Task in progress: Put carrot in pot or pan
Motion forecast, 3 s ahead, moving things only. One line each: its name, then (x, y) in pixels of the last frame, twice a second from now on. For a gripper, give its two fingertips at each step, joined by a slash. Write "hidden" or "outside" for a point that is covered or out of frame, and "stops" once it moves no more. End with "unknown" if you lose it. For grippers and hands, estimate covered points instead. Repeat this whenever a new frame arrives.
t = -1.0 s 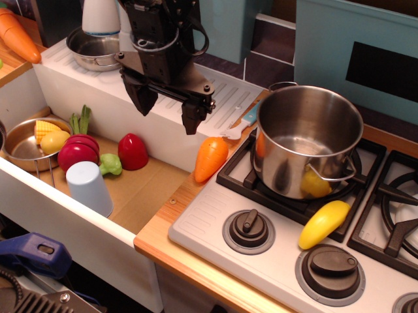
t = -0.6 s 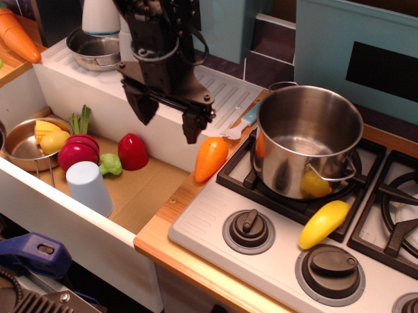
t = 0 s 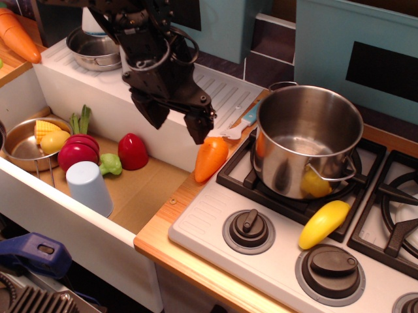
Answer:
small orange toy carrot: (211, 158) (210, 159) (204, 159) (199, 160) (186, 123) (207, 71) (262, 37)
black robot gripper: (157, 129)/(199, 144) (169, 140)/(208, 152) (176, 152)/(210, 161) (182, 163)/(212, 170) (169, 130)/(203, 140) (186, 79)/(225, 91) (236, 48)/(280, 58)

